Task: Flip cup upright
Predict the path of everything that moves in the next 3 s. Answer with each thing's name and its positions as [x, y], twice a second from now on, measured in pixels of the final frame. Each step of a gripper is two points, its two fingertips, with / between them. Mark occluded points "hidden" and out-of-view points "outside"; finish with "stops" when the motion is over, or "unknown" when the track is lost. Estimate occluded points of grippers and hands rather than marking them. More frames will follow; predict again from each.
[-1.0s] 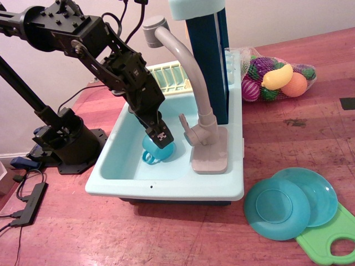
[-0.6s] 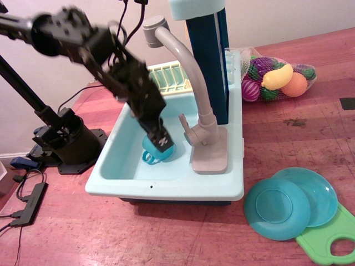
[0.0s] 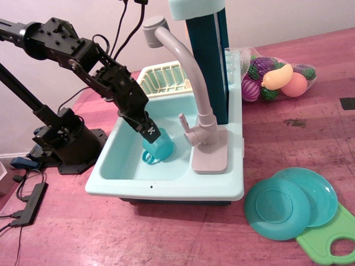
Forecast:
blue plastic cup: [158, 146] [157, 147] [154, 147] [151, 147] [150, 147] [160, 145] [160, 144]
black robot gripper: [156, 139]/[155, 131] [166, 147]/[163, 138] [157, 145]/[155, 137] [148, 143]/[148, 136] [142, 147]/[143, 140] [146, 154]/[147, 146] [144, 130]/[145, 122]

